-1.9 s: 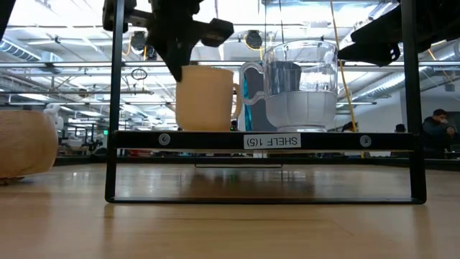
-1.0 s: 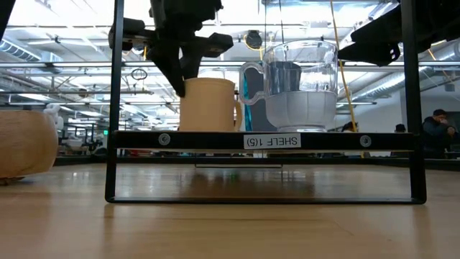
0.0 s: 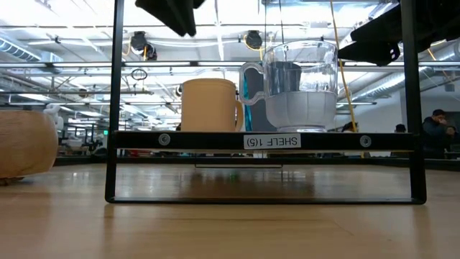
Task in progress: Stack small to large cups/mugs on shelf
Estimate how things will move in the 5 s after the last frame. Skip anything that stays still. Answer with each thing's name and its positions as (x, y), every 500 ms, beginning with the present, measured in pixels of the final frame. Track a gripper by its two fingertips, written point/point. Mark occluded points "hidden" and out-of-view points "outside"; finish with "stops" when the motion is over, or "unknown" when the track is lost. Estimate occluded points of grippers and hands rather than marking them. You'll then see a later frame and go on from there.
wooden cup with two-hole handle: (17, 144) (17, 144) (17, 144) (17, 144) (17, 144) (17, 144) (17, 144) (17, 144) (17, 144) (17, 144) (21, 127)
robot's left gripper: (194, 37)/(185, 37) (163, 3)/(154, 0) outside outside outside outside (26, 61)/(20, 52) (34, 80)/(34, 73) (16, 107)/(17, 103) outside (3, 127)/(2, 126)

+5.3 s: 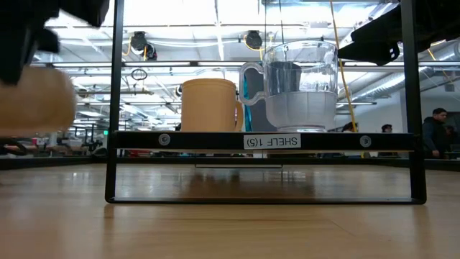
wooden cup with two-hole handle: (27, 101) (75, 24) (89, 13) (114, 26) (154, 24) (161, 43) (169, 61) (177, 79) (183, 87) (191, 99) (193, 102)
large clear mug: (297, 86) (297, 86) (297, 86) (297, 86) (297, 86) (297, 86) (297, 86) (297, 86) (302, 85) (309, 84) (310, 83)
robot's left gripper: (11, 88)/(10, 87) (92, 3)/(92, 1) outside (130, 6)/(129, 4) outside (179, 33)/(179, 31) (184, 61)/(183, 58) (198, 61)/(198, 58) (206, 64)/(206, 61) (211, 80)/(212, 74) (215, 47)/(215, 37)
robot's right gripper: (350, 47)/(337, 62) (350, 47)/(337, 62) (350, 47)/(337, 62) (350, 46)/(336, 61) (350, 47)/(336, 62) (350, 47)/(337, 62) (350, 47)/(337, 62) (350, 47)/(336, 62) (350, 47)/(337, 62) (357, 41)/(340, 57) (353, 37)/(338, 54)

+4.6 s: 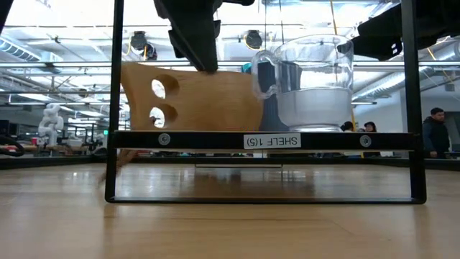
robot's left gripper: (213, 80)/(213, 73) (216, 28)/(215, 17) outside (189, 15)/(189, 15) (167, 32)/(167, 31) (154, 53)/(154, 53) (151, 58)/(151, 58) (144, 71)/(144, 71) (134, 74)/(134, 74) (125, 72)/(125, 72) (119, 74)/(119, 74)
robot's right gripper: (357, 41)/(340, 57) (349, 29)/(334, 47) outside/(332, 11) (342, 12)/(341, 13) (339, 33)/(339, 33) (343, 54)/(343, 54) (350, 65)/(350, 65) (358, 68)/(358, 68) (362, 65)/(362, 65) (369, 61)/(369, 61) (376, 53)/(376, 53)

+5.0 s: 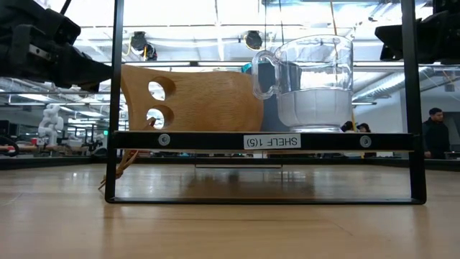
robot's left gripper: (119, 74)/(119, 74) (119, 72)/(119, 72) (120, 72)/(120, 72) (114, 66)/(114, 66) (109, 62)/(109, 62) (107, 61)/(106, 60) stops
robot's right gripper: (376, 53)/(376, 53) (361, 70)/(361, 70) (360, 83)/(360, 83) stops

